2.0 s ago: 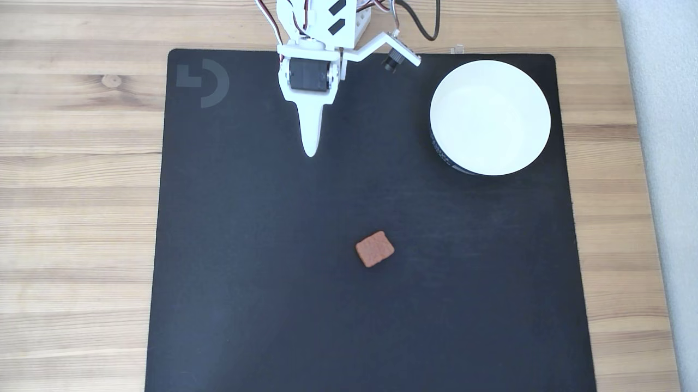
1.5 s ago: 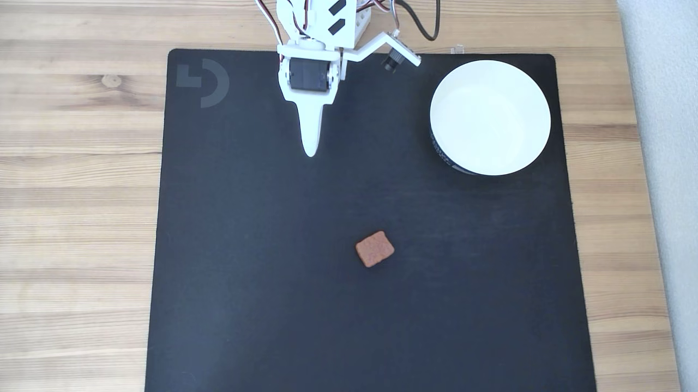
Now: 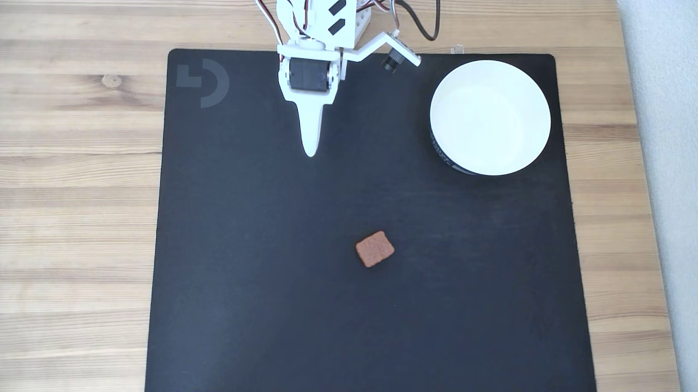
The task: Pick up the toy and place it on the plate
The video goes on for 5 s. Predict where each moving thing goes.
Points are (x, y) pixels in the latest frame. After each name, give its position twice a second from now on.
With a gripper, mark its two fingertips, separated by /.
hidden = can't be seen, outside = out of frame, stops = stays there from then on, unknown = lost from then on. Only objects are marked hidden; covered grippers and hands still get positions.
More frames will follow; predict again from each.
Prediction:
gripper: (311, 156)/(311, 156) (311, 156)/(311, 156) (311, 156)/(311, 156) (310, 155)/(310, 156) (308, 152)/(308, 152) (304, 152)/(304, 152) (356, 213)/(356, 214) (377, 231)/(378, 232) (376, 245)/(376, 246) (377, 246)/(377, 246) (372, 236)/(379, 268)

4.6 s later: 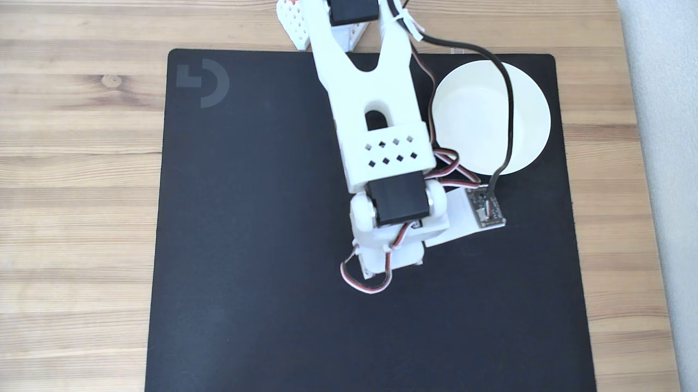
brown toy block: hidden hidden hidden (374, 249) hidden hidden hidden hidden hidden (462, 234) (476, 157)
gripper: (377, 244)/(379, 255) (373, 236)/(379, 268) (371, 233)/(380, 277) (371, 227)/(394, 264) (360, 225)/(381, 263) (356, 221)/(375, 256) (355, 223)/(373, 258) (361, 230)/(365, 239) (389, 244)/(394, 254) (486, 229)/(494, 240) (537, 107)/(545, 113)

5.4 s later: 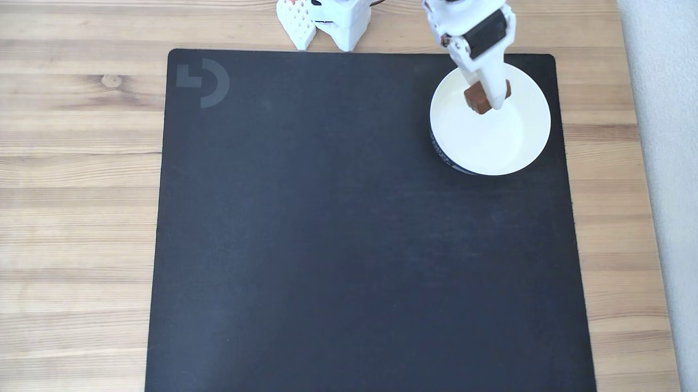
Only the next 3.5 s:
brown toy block: (486, 95) (477, 102) (501, 142) stops
gripper: (486, 91)/(492, 96) (476, 99)/(481, 105) (477, 99)/(488, 110) (408, 144)/(408, 144) (328, 163)/(328, 163) (324, 156)/(324, 157) stops

